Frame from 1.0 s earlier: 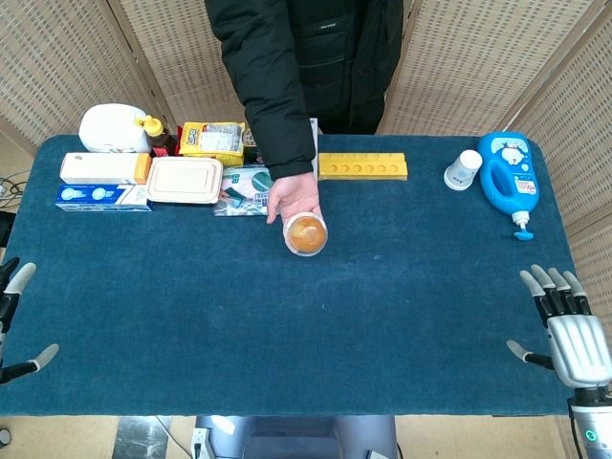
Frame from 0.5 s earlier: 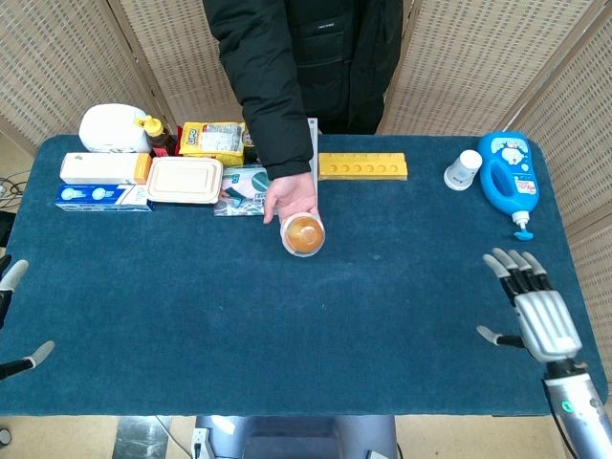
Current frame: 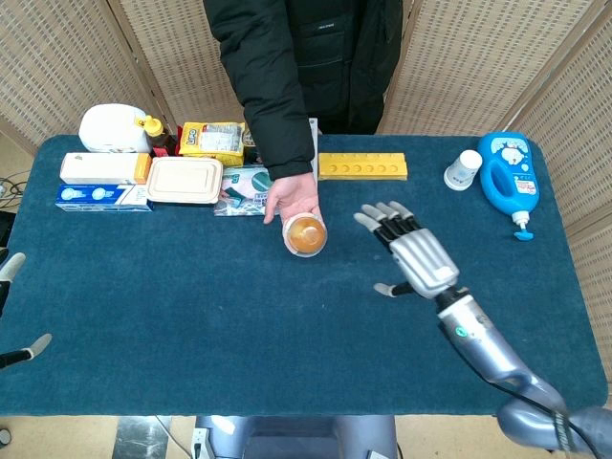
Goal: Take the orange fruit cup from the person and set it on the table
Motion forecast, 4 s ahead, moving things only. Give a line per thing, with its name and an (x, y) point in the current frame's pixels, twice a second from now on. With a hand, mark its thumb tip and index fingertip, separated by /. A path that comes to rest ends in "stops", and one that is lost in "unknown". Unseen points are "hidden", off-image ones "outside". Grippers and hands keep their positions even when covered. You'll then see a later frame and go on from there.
orange fruit cup: (305, 234) (305, 235) (307, 235) (314, 235) (335, 248) (360, 276) (360, 286) stops
left robot hand: (50, 337)/(23, 255) (47, 332)/(19, 251) (46, 330)/(17, 249) (47, 329)/(19, 249) (47, 330)/(19, 250) (47, 332)/(19, 251) (46, 332)/(17, 251) (50, 335)/(24, 253) (56, 341)/(34, 260)
right robot hand: (376, 286)/(356, 216) (329, 279)/(305, 219) (316, 264)/(298, 217) (317, 256)/(306, 217) (338, 269)/(328, 228) (365, 295)/(350, 258) (369, 302)/(351, 263) (401, 304)/(383, 249) (469, 332)/(470, 268)
human hand: (266, 222)/(292, 250) (262, 220)/(292, 250) (260, 219)/(294, 251) (262, 221)/(299, 252) (258, 219)/(298, 250) (250, 216)/(289, 248) (248, 215)/(288, 247) (249, 212)/(289, 245) (242, 207)/(283, 240)

